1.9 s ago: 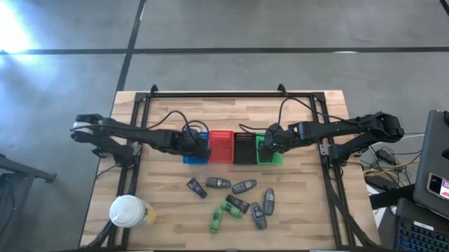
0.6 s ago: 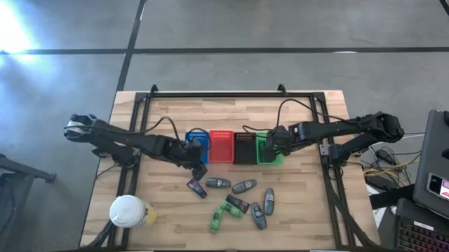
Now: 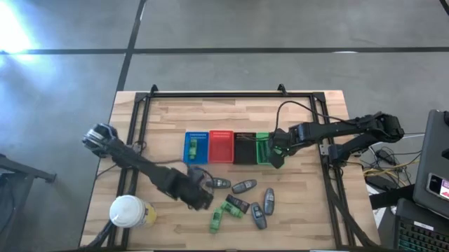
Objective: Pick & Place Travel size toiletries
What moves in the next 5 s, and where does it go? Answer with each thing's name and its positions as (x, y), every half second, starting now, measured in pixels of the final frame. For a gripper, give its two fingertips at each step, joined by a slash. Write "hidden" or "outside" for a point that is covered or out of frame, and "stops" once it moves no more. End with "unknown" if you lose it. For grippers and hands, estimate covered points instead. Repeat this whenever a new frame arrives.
green bottle: (215, 220) (215, 220) (215, 220) (215, 220) hidden hidden (201, 148) stops
robot's left gripper: (199, 192)/(207, 197) (209, 209)/(220, 216) (212, 218)/(224, 224) (212, 218)/(219, 223) (211, 183)/(217, 186) (199, 147)/(205, 148) (202, 146)/(208, 147) (203, 147)/(212, 150) (232, 176)/(233, 188) (241, 202)/(237, 214) (238, 205)/(232, 220)
robot's right gripper: (275, 158)/(286, 148) (284, 160)/(292, 148) (289, 160)/(297, 147) (292, 160)/(301, 148) (291, 159)/(299, 147) (287, 157)/(298, 147) (287, 157)/(298, 148) (287, 157)/(298, 148) (287, 157)/(298, 148) (289, 160)/(299, 149) (290, 160)/(300, 150)

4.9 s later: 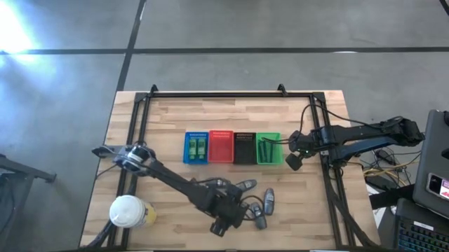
robot's left gripper: (238, 207)/(232, 221) (237, 204)/(232, 217) (232, 207)/(228, 217) (226, 209)/(226, 216) (207, 159)/(213, 161) (200, 152)/(206, 152) (198, 147)/(207, 147) (219, 156)/(225, 165) (218, 171)/(223, 180) (201, 174)/(202, 186) (195, 181)/(192, 191)
robot's right gripper: (290, 160)/(300, 150) (290, 160)/(300, 150) (290, 161)/(300, 150) (290, 160)/(300, 149) (290, 161)/(299, 149) (291, 161)/(299, 149) (290, 160)/(299, 149) (290, 160)/(299, 149) (291, 162)/(299, 150) (289, 166)/(299, 157) (284, 175)/(297, 170)

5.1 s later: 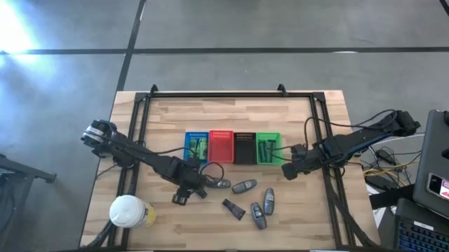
dark navy tube: (196, 188) (196, 188) hidden hidden (194, 181) (214, 158) (220, 147) hidden (226, 147) stops
robot's left gripper: (197, 182)/(193, 192) (205, 188)/(199, 197) (206, 191)/(200, 200) (204, 191)/(200, 198) (207, 187)/(206, 193) (230, 149)/(233, 150) (222, 136)/(227, 137) (224, 139)/(231, 142) (227, 189)/(223, 199) (233, 200)/(228, 209) (232, 201)/(227, 211)

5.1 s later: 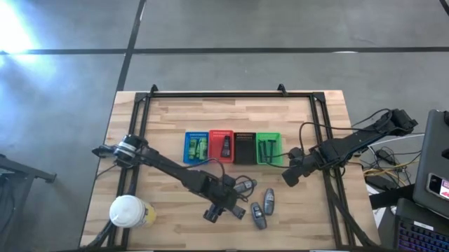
black tube: (234, 209) (234, 209) (234, 209) (234, 209) (235, 192) (224, 154) (218, 146) hidden (218, 147) stops
robot's left gripper: (232, 201)/(227, 211) (232, 200)/(227, 211) (230, 202)/(228, 209) (230, 201)/(227, 209) (227, 197)/(227, 203) (220, 154)/(225, 154) (214, 148)/(218, 148) (215, 148)/(222, 148) (228, 164)/(232, 172) (217, 180)/(218, 189) (216, 178)/(216, 188)

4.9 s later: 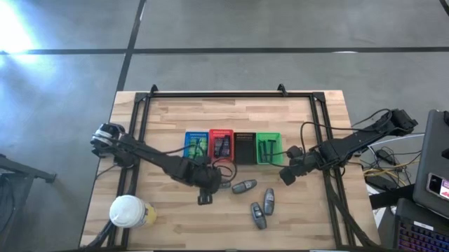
gray roll-on deodorant: (218, 183) (218, 183) (220, 183) (227, 179) (235, 175) (243, 171) (249, 169) (256, 167) (257, 167) (255, 165) (254, 150)
robot's left gripper: (215, 178)/(215, 187) (216, 178)/(214, 192) (218, 181)/(218, 194) (219, 184)/(218, 195) (221, 179)/(221, 189) (238, 165)/(239, 176) (251, 160)/(251, 170) (252, 159)/(253, 170) (253, 160)/(254, 170) (250, 155)/(252, 170) (239, 147)/(242, 162)
robot's right gripper: (281, 177)/(292, 170) (281, 177)/(292, 171) (281, 177)/(292, 171) (281, 177)/(292, 171) (273, 181)/(282, 175) (259, 171)/(265, 167) (258, 168)/(263, 165) (258, 168)/(263, 165) (258, 167)/(260, 165) (258, 165)/(260, 165) (258, 151)/(260, 151)

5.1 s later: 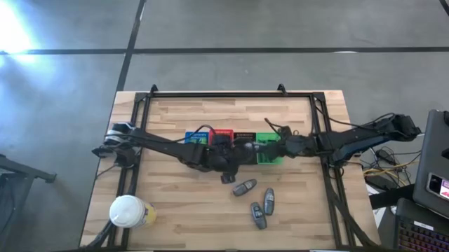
gray roll-on deodorant: (254, 147) (252, 141) (246, 144) (242, 150) stops
gray roll-on deodorant: (269, 202) (269, 202) (269, 202) (269, 202) (269, 202) (269, 202) (270, 200) (269, 196) (264, 185) (257, 167) (250, 149)
robot's left gripper: (234, 147)/(238, 162) (211, 146)/(216, 159) (196, 142)/(202, 154) (190, 142)/(196, 154) (192, 142)/(198, 154) stops
robot's right gripper: (260, 148)/(263, 148) (255, 141)/(258, 139) (241, 145)/(246, 142) (234, 152)/(241, 147) (244, 162)/(256, 154) (260, 197)/(272, 191) (262, 206)/(275, 204) (263, 203)/(275, 199) (258, 192)/(266, 189) (246, 151)/(255, 150) (243, 152)/(255, 149)

